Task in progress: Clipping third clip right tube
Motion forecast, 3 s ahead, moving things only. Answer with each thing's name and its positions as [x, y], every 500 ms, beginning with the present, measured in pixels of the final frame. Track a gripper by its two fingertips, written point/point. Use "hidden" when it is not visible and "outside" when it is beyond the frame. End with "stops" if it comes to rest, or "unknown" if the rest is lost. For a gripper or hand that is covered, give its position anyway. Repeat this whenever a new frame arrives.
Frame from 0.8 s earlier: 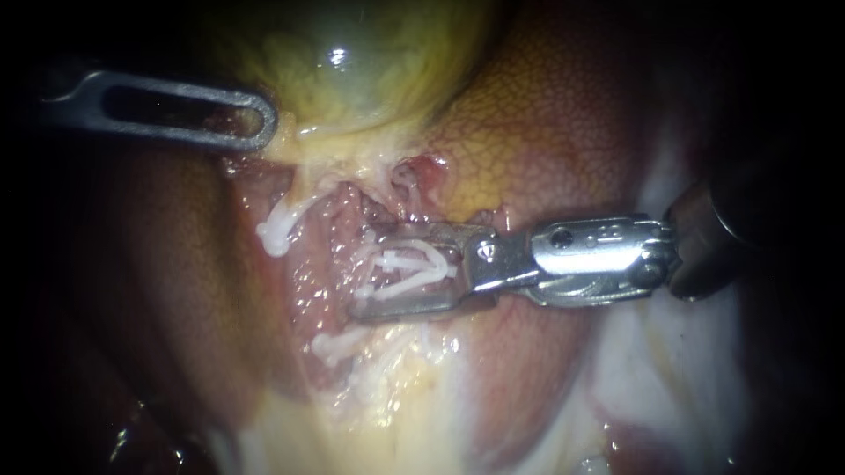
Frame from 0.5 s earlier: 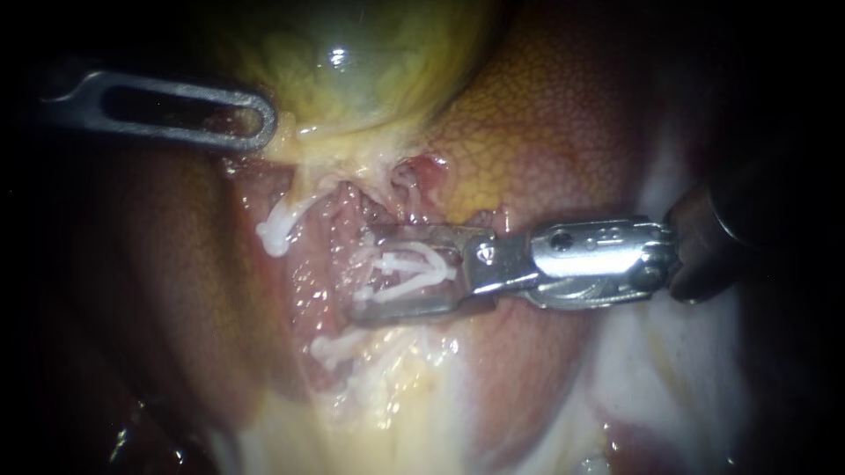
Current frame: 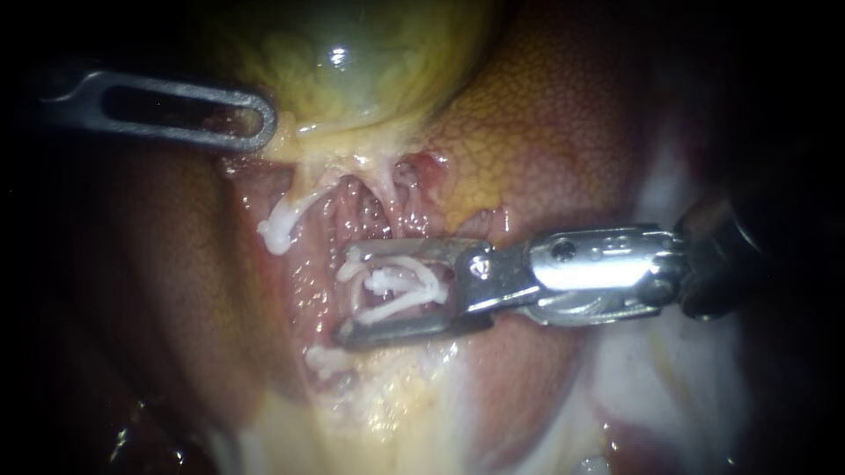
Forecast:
white surgical clip: [397, 284] [432, 283] [449, 277] [441, 264] [432, 251] [406, 237] [399, 218]
right gripper: [349, 251]/[338, 338] [380, 247]/[373, 339] [397, 240]/[391, 333] [393, 228]/[381, 313] [389, 217]/[372, 294] [362, 204]/[354, 278] [347, 185]/[343, 261]

